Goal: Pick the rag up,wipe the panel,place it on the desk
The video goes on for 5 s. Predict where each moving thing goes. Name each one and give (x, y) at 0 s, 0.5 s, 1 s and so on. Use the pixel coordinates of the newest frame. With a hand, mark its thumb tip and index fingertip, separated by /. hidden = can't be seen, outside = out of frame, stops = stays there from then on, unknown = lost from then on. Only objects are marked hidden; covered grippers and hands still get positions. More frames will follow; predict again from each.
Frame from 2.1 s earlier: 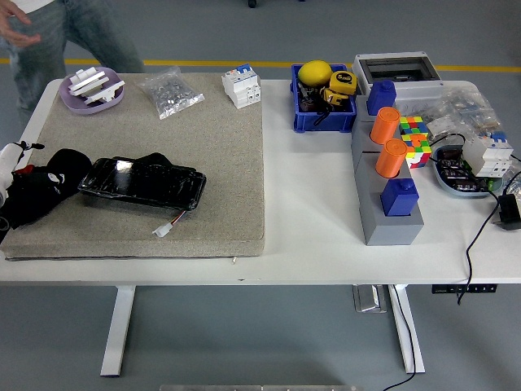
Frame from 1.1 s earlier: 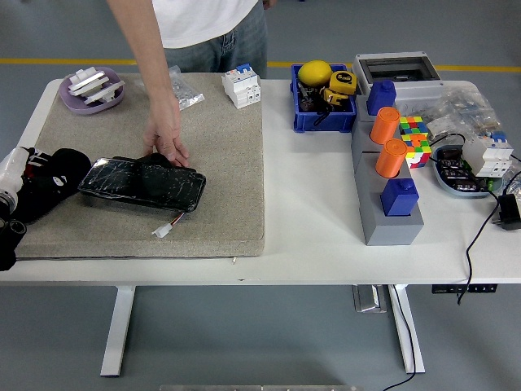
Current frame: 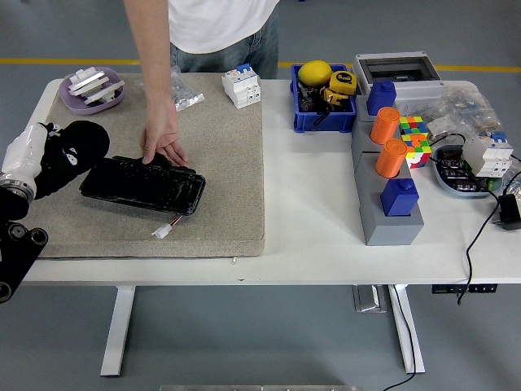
black plush rag: (65, 162) (83, 169) (121, 178) (173, 198) (181, 201) (147, 190) (107, 179) (78, 174) (83, 174) (119, 180) (154, 189)
white and black robot hand: (76, 159)/(62, 133) (91, 168)/(80, 139) (130, 179)/(120, 150) (185, 204)/(180, 171) (193, 207)/(189, 173) (159, 194)/(151, 163) (119, 181)/(107, 153) (91, 175)/(76, 148) (96, 174)/(81, 147) (131, 182)/(120, 153) (166, 194)/(159, 161)

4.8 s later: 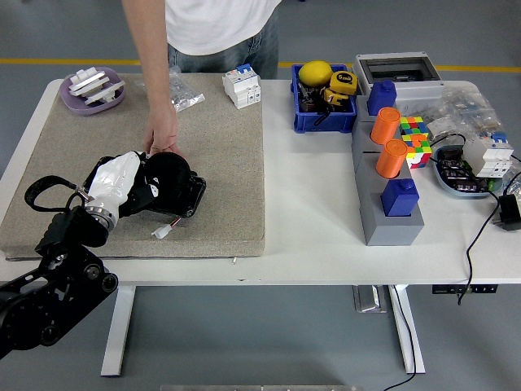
black plush rag: (146, 186) (167, 194) (152, 191) (112, 184) (81, 178) (69, 174) (103, 181) (153, 190) (167, 190) (152, 186) (124, 182)
white and black robot hand: (156, 190)/(149, 158) (180, 200)/(173, 166) (165, 196)/(156, 165) (126, 188)/(113, 158) (95, 181)/(79, 153) (82, 176)/(65, 148) (116, 184)/(102, 155) (167, 195)/(159, 163) (181, 197)/(174, 163) (164, 192)/(156, 159) (136, 187)/(125, 156)

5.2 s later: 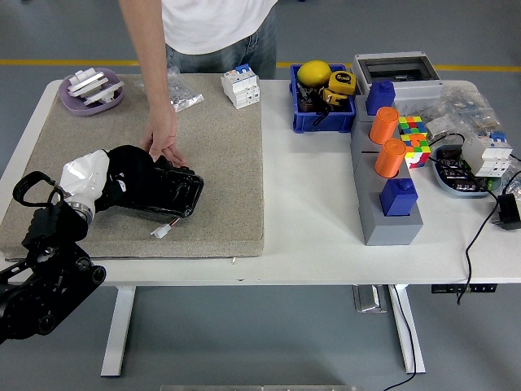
black plush rag: (112, 180) (77, 176) (52, 175) (47, 179) (46, 186) stops
white and black robot hand: (124, 185)/(112, 155) (90, 179)/(76, 150) (63, 176)/(49, 148) (59, 177)/(46, 150) (58, 184)/(47, 154) (58, 178)/(43, 144) (61, 153)/(35, 116) (63, 85)/(36, 55) (92, 78)/(79, 60) (109, 102)/(103, 74) (108, 100)/(104, 74)
human hand on the left: (152, 160)/(176, 165) (153, 160)/(177, 165) (156, 157)/(179, 164) (161, 144)/(181, 157) outside outside outside outside outside outside outside
human hand on the right: outside outside outside (233, 23)/(238, 28) (198, 46)/(206, 54) outside outside outside outside outside outside

